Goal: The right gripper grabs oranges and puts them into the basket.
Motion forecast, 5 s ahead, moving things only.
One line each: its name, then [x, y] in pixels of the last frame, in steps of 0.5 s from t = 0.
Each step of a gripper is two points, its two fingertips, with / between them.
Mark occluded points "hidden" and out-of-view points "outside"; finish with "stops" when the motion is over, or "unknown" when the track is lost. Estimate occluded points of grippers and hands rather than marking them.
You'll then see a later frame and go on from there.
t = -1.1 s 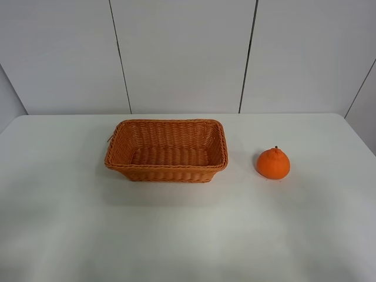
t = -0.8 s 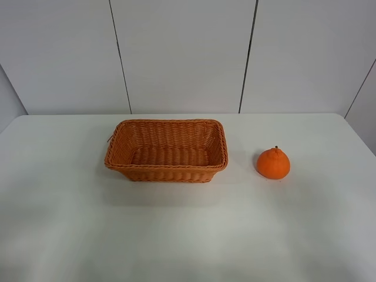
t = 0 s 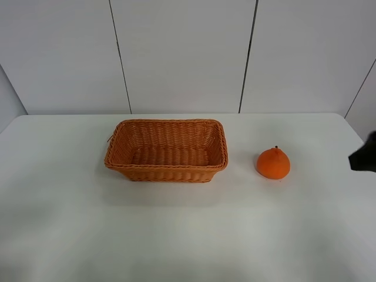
orange with a stem: [273, 163] [273, 163] [273, 163] [273, 163] [277, 165] [280, 149] [290, 122] [224, 129] [174, 138] [173, 152] [167, 151]
black robot gripper: outside [291, 136]/[333, 133] [269, 136]/[305, 132] [262, 165]/[296, 162] [263, 173]/[291, 167] [275, 155]/[293, 144] [284, 127]/[303, 116] [220, 134]/[237, 122] [169, 143]/[188, 129] [160, 154]/[189, 138] [164, 120]/[196, 105]

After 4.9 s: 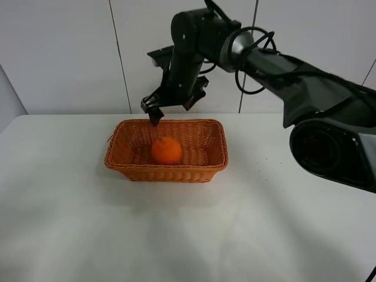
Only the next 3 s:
black robot gripper: [155, 125]/[187, 110] [191, 102]/[222, 91] [265, 88]/[299, 84] outside outside outside outside

